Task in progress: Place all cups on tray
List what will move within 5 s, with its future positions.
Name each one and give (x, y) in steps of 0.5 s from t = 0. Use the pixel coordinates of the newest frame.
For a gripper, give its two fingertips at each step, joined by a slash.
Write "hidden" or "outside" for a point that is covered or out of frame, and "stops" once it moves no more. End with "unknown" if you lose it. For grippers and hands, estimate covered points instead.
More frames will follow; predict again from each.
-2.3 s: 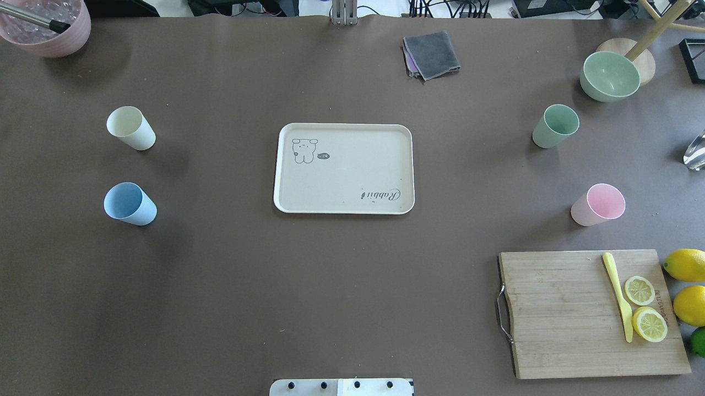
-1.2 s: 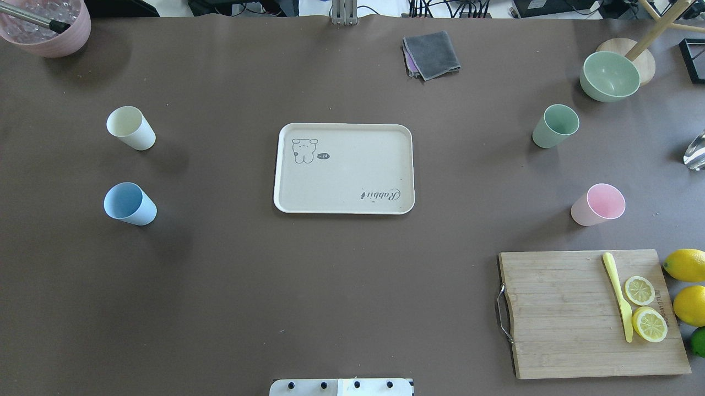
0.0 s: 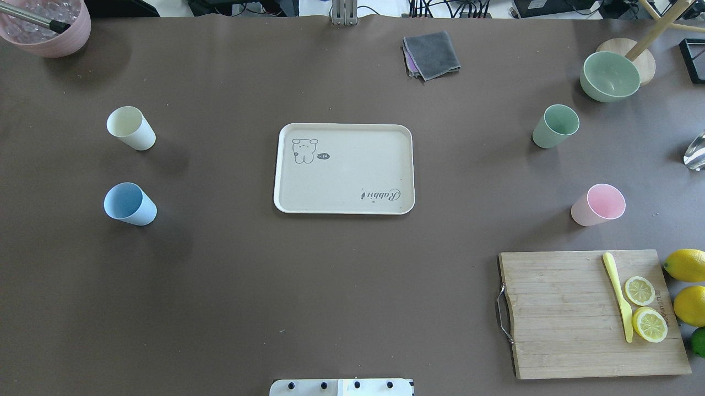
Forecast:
cream cup: (131, 128) (131, 128) (131, 128) (131, 128) (155, 117) (207, 122) (263, 130) (298, 139) stops
robot's left gripper: outside (11, 90)/(47, 94) (79, 111)/(111, 116) (103, 125)/(122, 129) (136, 115)/(136, 115) (222, 116)/(224, 116) (276, 127)/(277, 127) (279, 135)/(281, 135) (272, 135)/(288, 136) (190, 124)/(230, 131) (113, 158)/(152, 171)
robot's right gripper: outside (638, 124)/(679, 125) (631, 125)/(673, 125) (633, 127)/(674, 127) stops

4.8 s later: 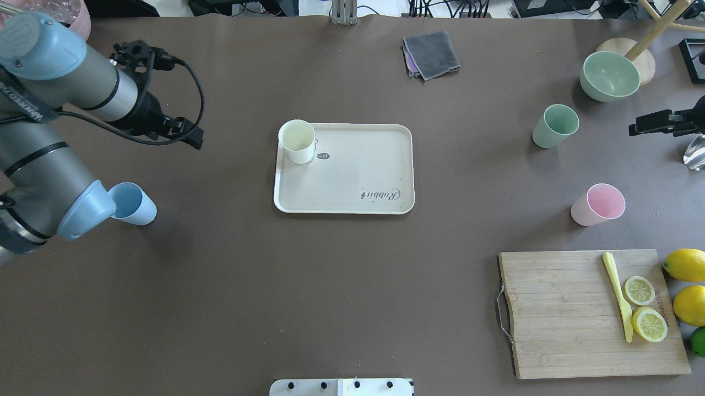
blue cup: (130, 204) (130, 204) (130, 204) (130, 204) (153, 192) (176, 181) (227, 176) (295, 174) (304, 170) stops
robot's left gripper: (142, 143)/(182, 153) (83, 176)/(120, 192) (78, 186)/(112, 200) (95, 187)/(116, 197) (119, 189)/(121, 190) (144, 177)/(145, 178) (219, 162)/(219, 163) (278, 163)/(278, 163) (286, 158)/(293, 158) (254, 149)/(289, 152) (125, 89)/(170, 102)
robot's right gripper: (632, 131)/(673, 131) (631, 132)/(672, 132) (631, 132)/(672, 132) (630, 132)/(671, 132) (629, 133)/(670, 133) (629, 133)/(670, 133) (629, 133)/(670, 133) (628, 133)/(669, 132) (626, 132)/(667, 131) (624, 131)/(665, 131) (601, 125)/(641, 127)

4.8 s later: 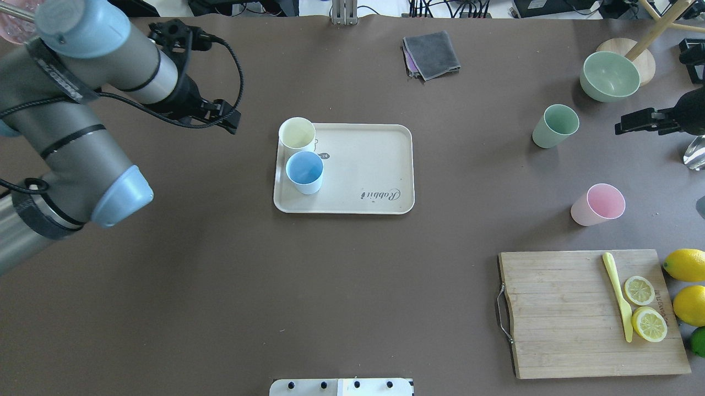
green cup: (556, 125) (556, 125) (556, 126) (554, 129) (538, 122) (470, 118) (414, 123) (398, 137) stops
robot's left gripper: (188, 119)/(230, 127) (17, 52)/(61, 68) outside outside outside outside outside outside outside stops
robot's right gripper: (616, 130)/(657, 130) (576, 122)/(615, 124) (559, 120)/(598, 118) (561, 129)/(585, 127) (557, 126)/(559, 126) (487, 120)/(489, 120) (421, 131)/(422, 131) (406, 132)/(419, 134) (434, 113)/(472, 117) (562, 146)/(603, 141) (620, 185)/(660, 177)

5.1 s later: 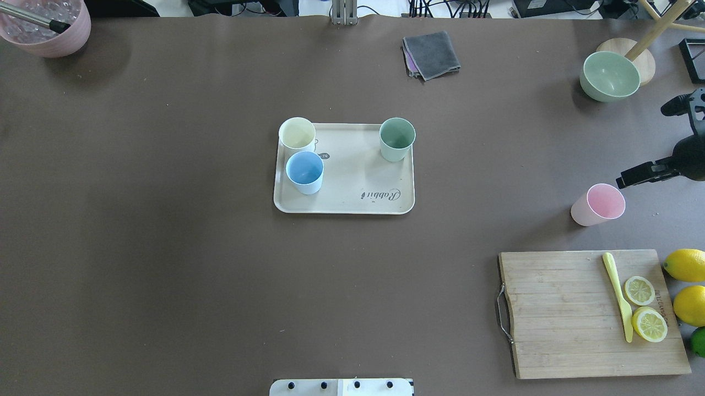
pink cup: (598, 205) (596, 205) (595, 206) (595, 206) (595, 206) (576, 194) (477, 165) (392, 169) (382, 172) stops
robot's right gripper: (621, 186)/(660, 178) (612, 189)/(645, 183) (600, 187)/(632, 181) (600, 195)/(630, 189) (595, 201)/(612, 197) (578, 185)/(580, 185) (461, 166)/(462, 167) (401, 169)/(402, 170) (382, 161)/(407, 165) (413, 125)/(456, 132) (587, 80)/(638, 74)

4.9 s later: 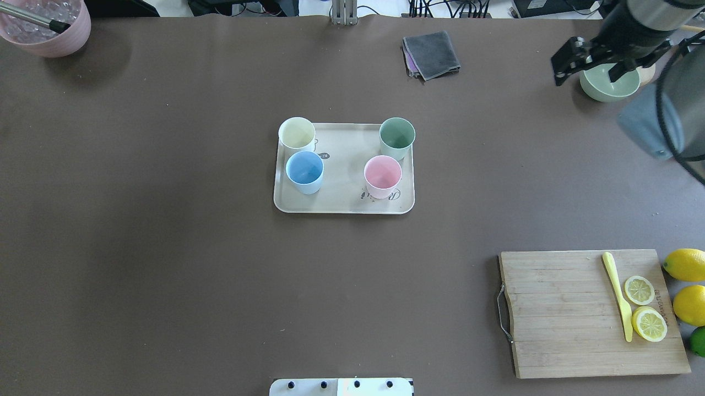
robot's right gripper: (556, 83)/(606, 79) outside outside outside outside outside stops

